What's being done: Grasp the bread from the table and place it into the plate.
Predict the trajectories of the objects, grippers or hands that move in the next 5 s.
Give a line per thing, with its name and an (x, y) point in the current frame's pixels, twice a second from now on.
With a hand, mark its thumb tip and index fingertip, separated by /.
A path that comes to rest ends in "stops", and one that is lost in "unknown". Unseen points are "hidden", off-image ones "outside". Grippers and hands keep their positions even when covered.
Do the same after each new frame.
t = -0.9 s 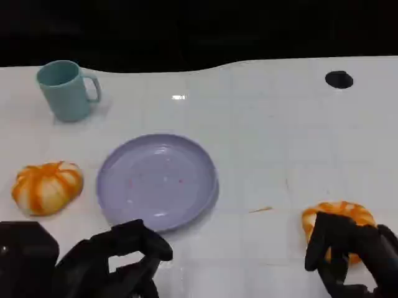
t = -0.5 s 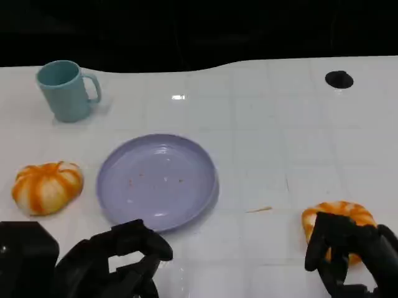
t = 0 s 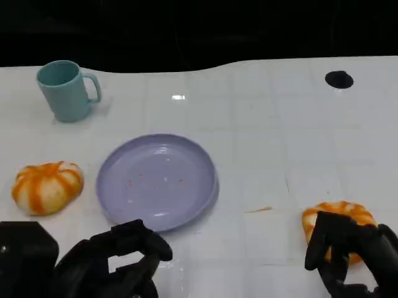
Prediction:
orange striped bread bun: (339, 233) (339, 233) (339, 233) (337, 232) (336, 231) (335, 227) (334, 217) (297, 204) (260, 191) (224, 178) (190, 167)
left black robot hand: (154, 258)/(169, 258) (154, 258)/(169, 258) (155, 258)/(170, 258) (157, 258)/(172, 257) (159, 258)/(174, 257) (160, 257)/(175, 256) (162, 257)/(177, 255) (164, 259)/(179, 257) (166, 260)/(181, 258) (169, 262)/(183, 261) (175, 268)/(190, 267)
right black robot hand: (320, 263)/(310, 267) (321, 263)/(297, 245) (336, 271)/(308, 214) (334, 265)/(312, 213) (332, 259)/(315, 212) (328, 249)/(317, 208) (321, 233)/(318, 201) (286, 220)/(284, 189) (252, 206)/(250, 176) (218, 193)/(216, 164) (187, 182)/(181, 152)

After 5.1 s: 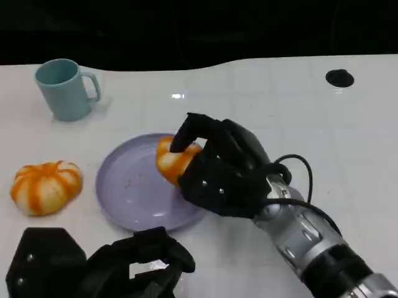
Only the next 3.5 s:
orange striped bread bun: (183, 165) (148, 200) stops
left black robot hand: (177, 269)/(191, 269) (178, 270)/(193, 269) (178, 268)/(193, 267) (174, 264)/(189, 264) (169, 263)/(184, 263) (164, 263)/(179, 262) (159, 262)/(174, 262) (156, 262)/(171, 262)
right black robot hand: (180, 180)/(173, 150) (170, 188)/(159, 143) (173, 191)/(159, 138) (223, 209)/(208, 172) (267, 228)/(252, 216) (286, 239)/(271, 230) (305, 249)/(291, 244) (316, 256)/(302, 253)

